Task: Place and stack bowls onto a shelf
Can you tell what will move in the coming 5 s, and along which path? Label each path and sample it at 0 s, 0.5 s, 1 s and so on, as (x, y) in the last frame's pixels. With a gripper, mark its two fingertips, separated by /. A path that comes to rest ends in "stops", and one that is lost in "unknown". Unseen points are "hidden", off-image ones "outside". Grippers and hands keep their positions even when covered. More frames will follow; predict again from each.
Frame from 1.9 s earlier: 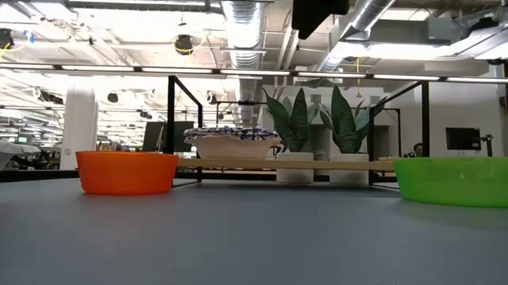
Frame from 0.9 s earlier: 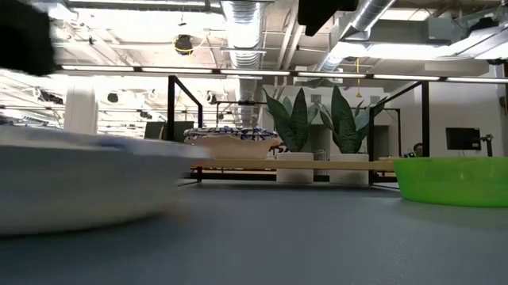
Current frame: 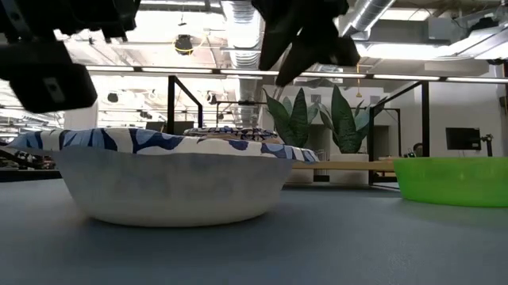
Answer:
white bowl with blue patterned rim: (168, 176) (168, 176) (168, 176) (221, 140) (229, 154) (217, 178) (217, 178) (225, 152) (236, 120) (258, 65) (251, 88)
robot's left gripper: outside (118, 7)/outside (136, 2)/outside (135, 23)/outside (136, 27)/(132, 1) (138, 30)/(136, 5) (137, 35)/(136, 12) (137, 37)/(136, 14) (138, 39)/(137, 17) (139, 40)/(139, 19) (143, 45)/(146, 27)
robot's right gripper: (262, 68)/(278, 85) (274, 117)/(291, 131) (284, 120)/(304, 136) (271, 168)/(295, 183) (276, 158)/(299, 174) (340, 111)/(360, 125) (316, 133)/(353, 156) (300, 165)/(333, 185) (305, 159)/(305, 160) (291, 54)/(292, 55) (285, 74)/(285, 74)

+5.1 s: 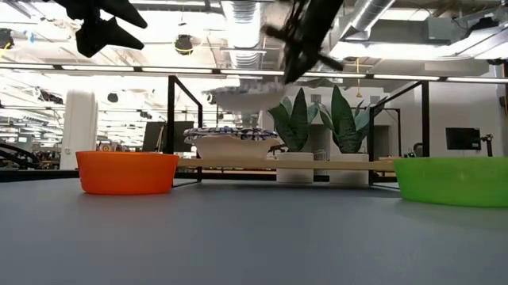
white bowl with blue patterned rim: (248, 96) (234, 128) (231, 137) stops
green plastic bowl: (464, 181) (464, 181) (464, 181) (464, 181) (464, 181) (464, 181) (464, 181) (464, 181) (448, 157) (395, 116) (322, 105)
robot's left gripper: (143, 45)/(147, 27) (142, 48)/(146, 32) (142, 49)/(146, 33) (138, 54)/(142, 38) (128, 65)/(133, 51) (128, 65)/(133, 51) (123, 81)/(129, 68) stops
robot's right gripper: (281, 87)/(282, 87) (265, 116)/(266, 116) (258, 114)/(268, 119) (270, 83)/(282, 91) (377, 91)/(391, 91) (479, 112)/(493, 115) (443, 114)/(447, 118) (451, 174)/(450, 168) (446, 168)/(446, 168) (358, 48)/(358, 49) (328, 104)/(328, 104)

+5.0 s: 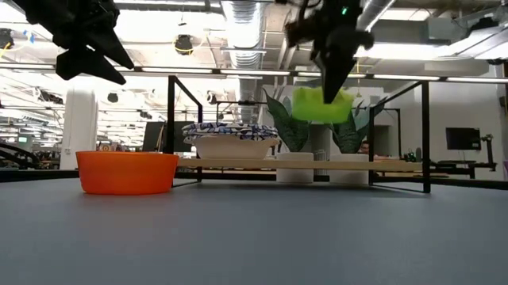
green plastic bowl: (322, 105) (325, 124) (327, 143) stops
orange plastic bowl: (127, 173) (127, 173) (127, 173) (127, 173) (127, 173) (154, 174) (176, 175) (178, 174) (189, 154) (234, 61) (311, 71)
robot's left gripper: (126, 80)/(133, 67) (125, 81)/(131, 68) (125, 81)/(131, 68) (99, 100)/(106, 89) (90, 162)/(101, 154) (179, 88)/(179, 83) outside outside outside outside outside
robot's right gripper: (328, 104)/(328, 104) (329, 137)/(329, 137) (333, 143)/(332, 142) (301, 101)/(301, 98) (303, 77)/(306, 78) (307, 67)/(309, 71) (218, 5)/(217, 21) (209, 133)/(198, 131) (222, 169)/(220, 168) (234, 44)/(234, 45) (324, 59)/(324, 59)

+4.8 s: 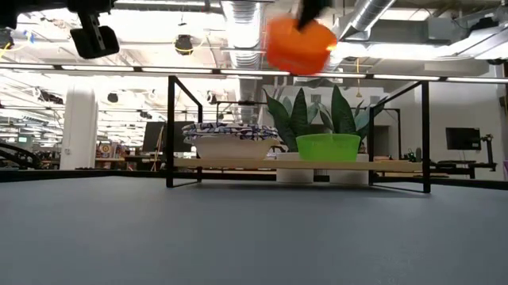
orange plastic bowl: (300, 46) (328, 108) (327, 126) (330, 135) (330, 142) stops
purple plastic bowl: hidden hidden hidden hidden hidden hidden hidden hidden hidden (315, 49) (328, 90)
robot's left gripper: outside outside outside (143, 1)/(143, 1) (142, 6)/(142, 6) (144, 12)/(144, 12) (148, 26)/(148, 26) (146, 36)/(146, 36) (145, 49)/(145, 49) (144, 52)/(144, 52) (141, 61)/(141, 61)
robot's right gripper: (298, 30)/(298, 31) (327, 100)/(327, 100) (326, 121)/(326, 121) (327, 128)/(327, 128) (330, 72)/(335, 80) (452, 94)/(468, 100) outside outside (452, 70)/(452, 71) (309, 34)/(309, 35) (329, 80)/(329, 80)

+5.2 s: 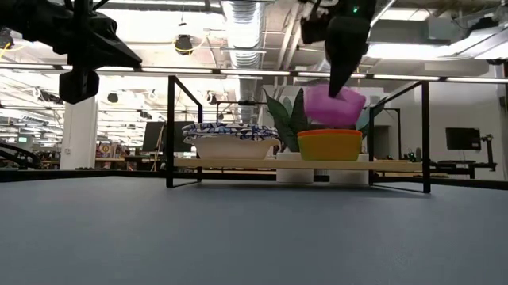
purple plastic bowl: (333, 106) (329, 125) (329, 138) stops
yellow plastic bowl: hidden hidden hidden hidden hidden hidden hidden (315, 63) (333, 97) (329, 114) (329, 124)
robot's left gripper: (140, 63)/(140, 63) (139, 65)/(139, 65) (139, 65)/(139, 65) (138, 70)/(138, 70) (134, 79)/(134, 79) (132, 84)/(133, 81) (131, 85)/(132, 82) (131, 85)/(132, 82) (129, 89)/(130, 86) stops
robot's right gripper: (330, 96)/(330, 96) (329, 123)/(329, 123) (318, 110)/(318, 113) (387, 22)/(405, 39) outside outside outside (310, 33)/(310, 34) (329, 95)/(329, 95) (326, 111)/(326, 111) (320, 110)/(322, 111)

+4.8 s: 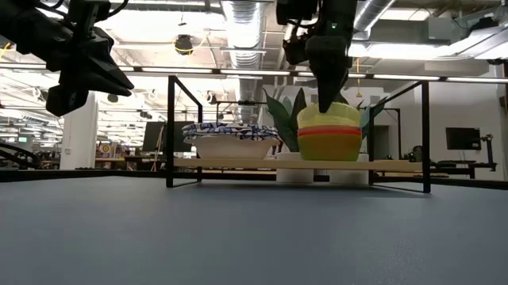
yellow plastic bowl: (329, 120) (329, 130) (329, 135) stops
robot's left gripper: (131, 91)/(132, 88) (133, 91)/(134, 88) (122, 89)/(123, 85) (144, 31)/(144, 27) (127, 31)/(127, 27) (120, 44)/(121, 41) (116, 69)/(116, 67) (115, 104)/(115, 101) (114, 107)/(114, 104) (123, 76)/(123, 74) (123, 73)/(123, 71)
robot's right gripper: (322, 112)/(323, 113) (300, 56)/(304, 62) outside outside outside outside outside/(430, 3) (427, 9)/(415, 25) (422, 22)/(412, 36) outside/(426, 8) (407, 10)/(400, 23)

